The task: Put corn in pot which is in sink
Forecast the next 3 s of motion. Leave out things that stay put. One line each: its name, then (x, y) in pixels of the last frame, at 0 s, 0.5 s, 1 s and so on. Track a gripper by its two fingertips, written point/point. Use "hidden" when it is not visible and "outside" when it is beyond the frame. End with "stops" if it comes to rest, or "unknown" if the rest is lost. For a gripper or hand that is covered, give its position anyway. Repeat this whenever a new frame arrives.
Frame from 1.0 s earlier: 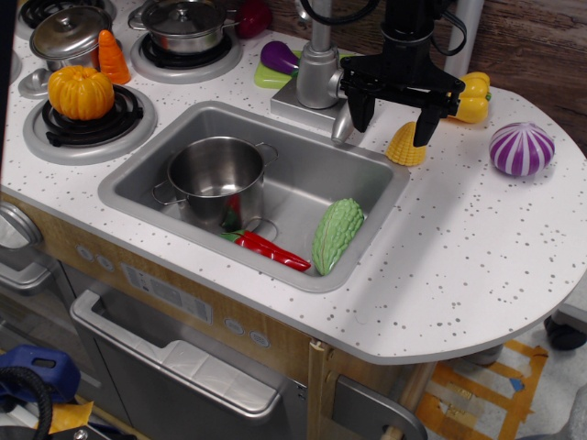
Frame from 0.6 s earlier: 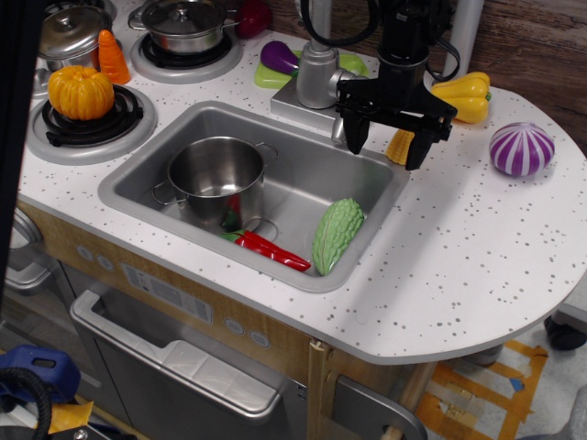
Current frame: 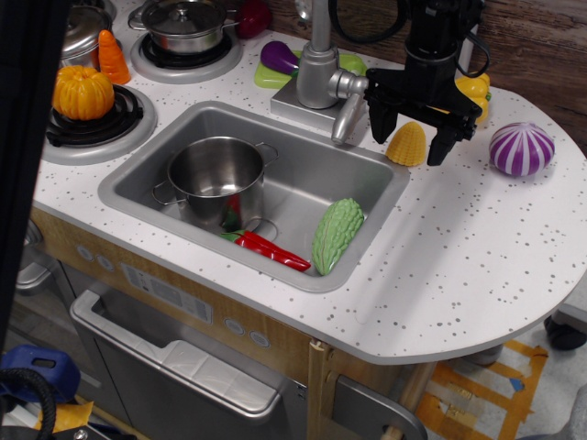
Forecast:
yellow toy corn: (406, 145) (411, 144) (418, 146) (420, 145) (394, 135) (340, 114) (296, 111)
black robot gripper: (380, 143)/(433, 165) (390, 141)/(441, 165) (395, 146)/(442, 167) (399, 147)/(440, 163) (373, 137)/(411, 153) (319, 115)/(355, 134) (276, 112)/(311, 131)

